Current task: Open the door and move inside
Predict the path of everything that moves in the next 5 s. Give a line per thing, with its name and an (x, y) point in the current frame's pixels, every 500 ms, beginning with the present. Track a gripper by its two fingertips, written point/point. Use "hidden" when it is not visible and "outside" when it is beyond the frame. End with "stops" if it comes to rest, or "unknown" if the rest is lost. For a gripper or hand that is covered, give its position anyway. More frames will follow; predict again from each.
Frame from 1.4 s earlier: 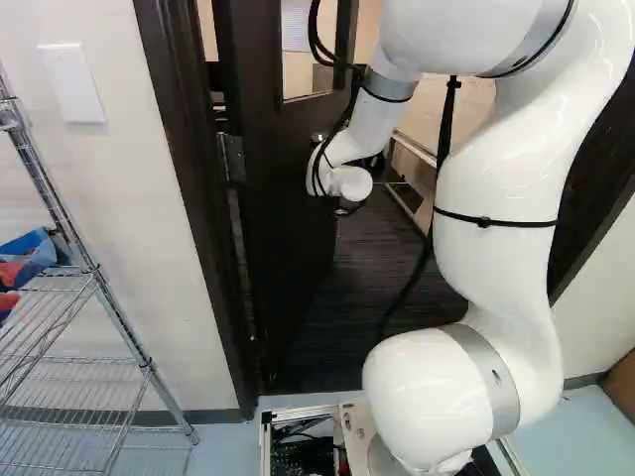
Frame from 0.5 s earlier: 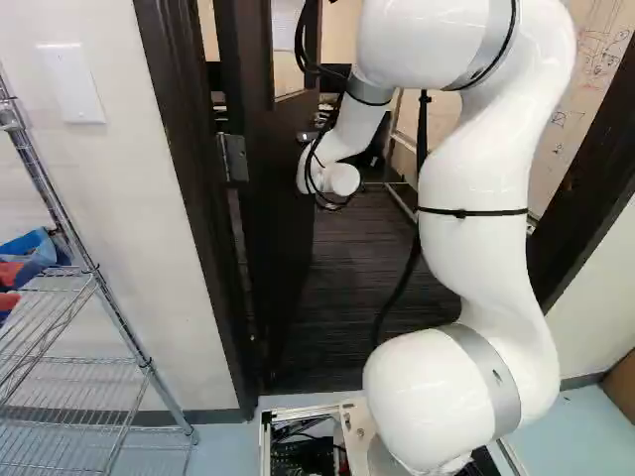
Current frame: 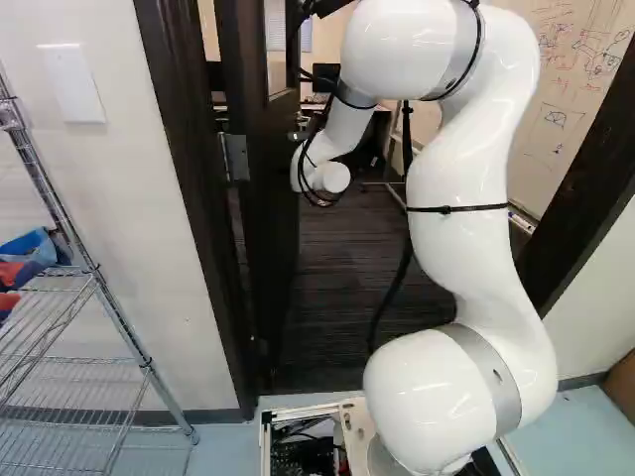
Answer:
dark wooden door with window: (263, 173) (258, 173) (254, 173) (249, 174) (245, 174) stops
robot's right gripper: (285, 168)/(317, 164) (278, 167)/(309, 162) (272, 166)/(303, 161) (266, 166)/(297, 160) (262, 165)/(292, 159) (257, 165)/(288, 159) (257, 166)/(287, 159) (267, 165)/(297, 159) (279, 165)/(309, 159) (292, 165)/(322, 160) (304, 167)/(335, 163)

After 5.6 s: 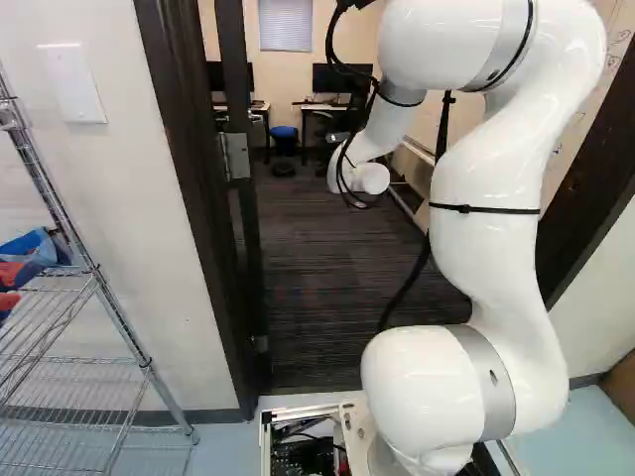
dark wooden door with window: (242, 174) (242, 174) (242, 174) (242, 174) (242, 174) (242, 174) (242, 174) (242, 174) (242, 174) (240, 174) (225, 176)
robot's right gripper: (320, 169)/(352, 166) (333, 172)/(366, 169) (340, 177)/(375, 174) (347, 182)/(384, 179) (346, 183)/(382, 181) (341, 188)/(379, 186) (334, 199)/(374, 197) (330, 209)/(372, 207) (329, 215)/(371, 213) stops

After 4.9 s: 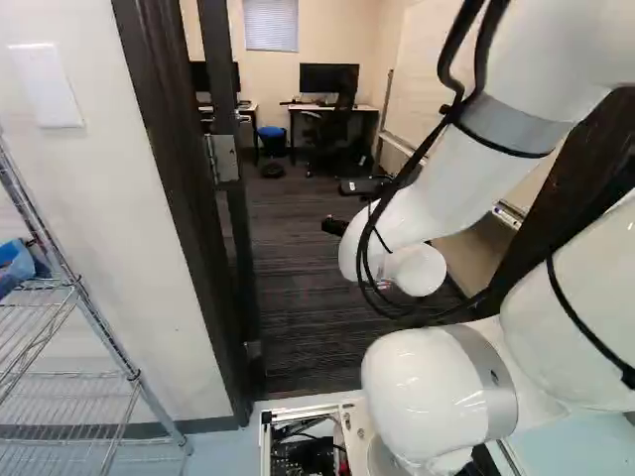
dark wooden door with window: (231, 176) (200, 177) (171, 181) (145, 187) (126, 194) (122, 203) (118, 215) (111, 231) (102, 249) (96, 260) (90, 271)

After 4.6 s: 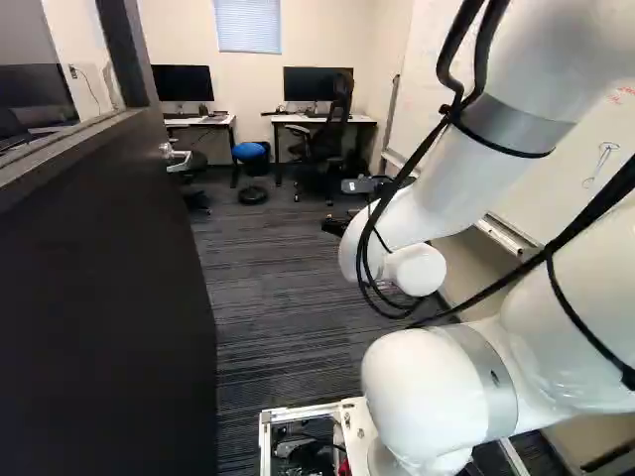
dark wooden door with window: (95, 262) (89, 274) (83, 286) (77, 305) (68, 354) (60, 402) (49, 428) hidden hidden hidden hidden

